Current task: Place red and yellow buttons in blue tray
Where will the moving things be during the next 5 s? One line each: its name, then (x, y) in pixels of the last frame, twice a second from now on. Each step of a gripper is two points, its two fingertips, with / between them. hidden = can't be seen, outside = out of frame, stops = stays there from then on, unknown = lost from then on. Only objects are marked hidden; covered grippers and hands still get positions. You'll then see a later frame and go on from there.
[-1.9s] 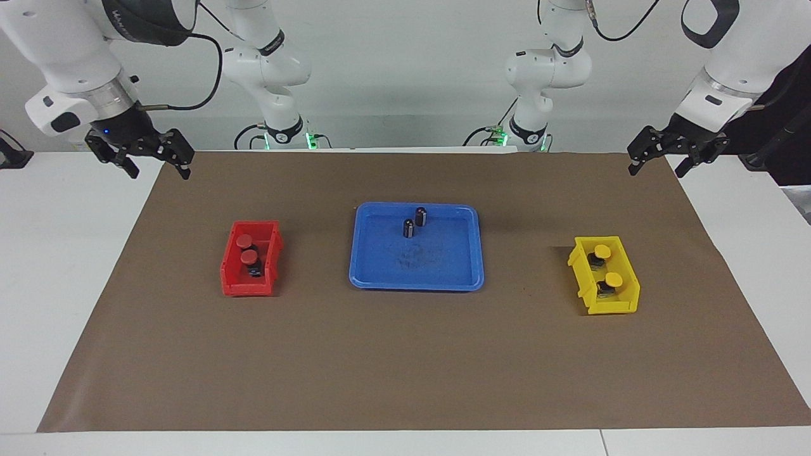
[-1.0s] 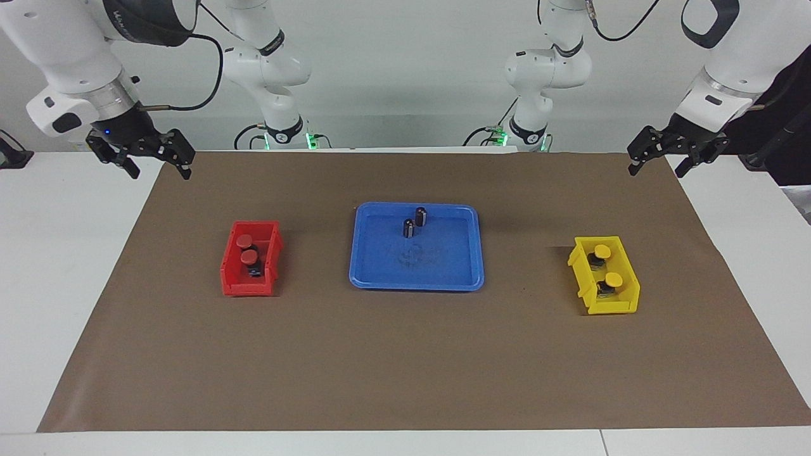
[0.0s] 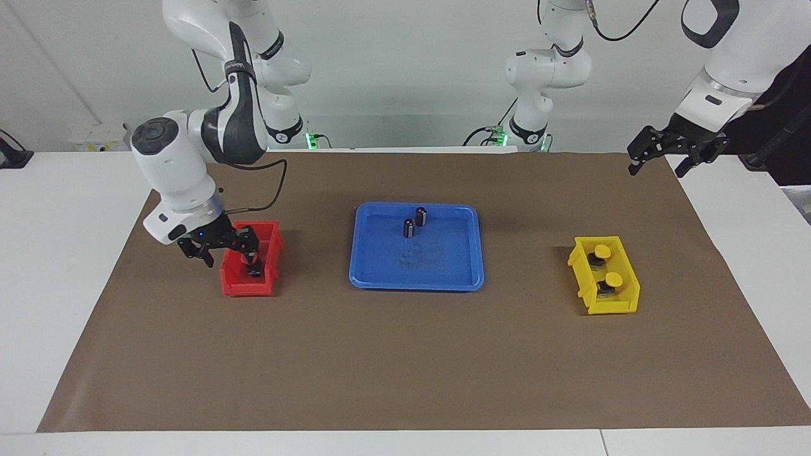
red push button: (252, 262) (252, 262) (252, 262) (251, 262) (243, 258) (351, 251) (407, 260) stops
yellow push button: (610, 284) (610, 284) (610, 284) (610, 284) (610, 284) (610, 284) (610, 284) (610, 284) (610, 284) (587, 280) (502, 261)
robot's left gripper: (636, 172)/(679, 173) (634, 172)/(678, 174) (634, 172)/(677, 173) (632, 169)/(674, 171) (631, 170)/(674, 172) (618, 217)/(655, 219) (607, 263)/(637, 264) (604, 279)/(632, 278) (600, 281)/(625, 280) (617, 278)/(633, 278) (504, 255)/(520, 253)
robot's right gripper: (213, 265)/(250, 261) (230, 265)/(261, 262) (234, 263)/(263, 261) (241, 262)/(260, 260) (232, 255)/(249, 253) (341, 249)/(359, 249) (403, 259)/(419, 259) (401, 262)/(418, 262) (366, 261)/(397, 261) (253, 250)/(286, 239) (233, 255)/(258, 237)

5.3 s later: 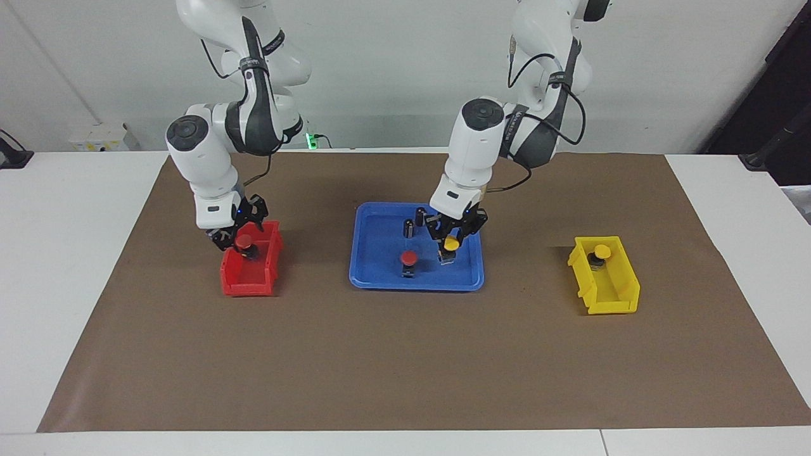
red push button: (247, 246) (247, 246) (247, 246) (247, 246) (248, 241) (322, 243) (355, 250) (379, 257) stops
yellow push button: (599, 256) (599, 256) (599, 256) (599, 256) (599, 256) (599, 256) (599, 256) (599, 256) (601, 255) (590, 247) (496, 239)
robot's left gripper: (442, 248)/(457, 246) (435, 255)/(449, 253) (425, 255)/(450, 251) (484, 247)/(520, 242) (595, 208)/(637, 211) (609, 216)/(649, 220) (598, 251)/(626, 252) (597, 255)/(623, 256) (593, 257)/(616, 258) (610, 242)/(627, 243) (480, 238)/(496, 237)
robot's right gripper: (237, 250)/(260, 232) (242, 253)/(260, 236) (238, 252)/(255, 236) (241, 249)/(253, 239) (235, 244)/(248, 233) (307, 243)/(324, 235) (361, 255)/(376, 248) (372, 259)/(386, 251) (367, 262)/(388, 251) (300, 246)/(341, 233) (179, 216)/(225, 214)

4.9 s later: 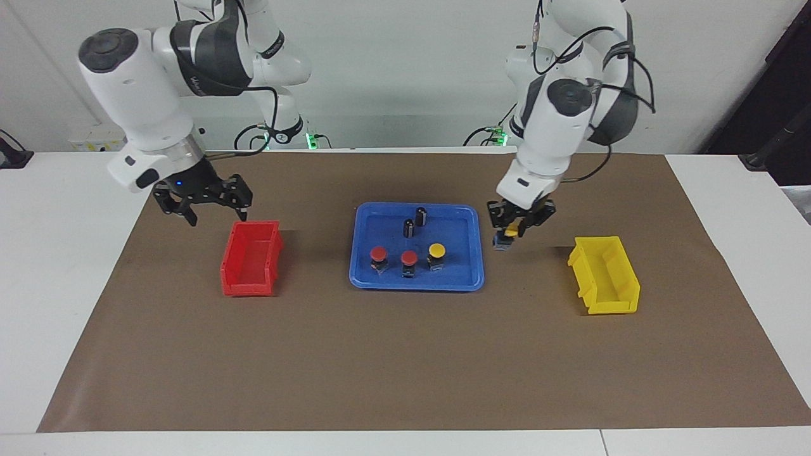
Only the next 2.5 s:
yellow push button: (506, 236) (466, 251) stops
robot's left gripper: (502, 236)/(519, 235) (463, 253)/(478, 252) (461, 257)/(476, 256) (468, 222)/(505, 221) (574, 180)/(614, 181) (623, 168)/(666, 170)
robot's right gripper: (197, 223)/(244, 219) (143, 176)/(188, 177) (136, 169)/(181, 171) stops

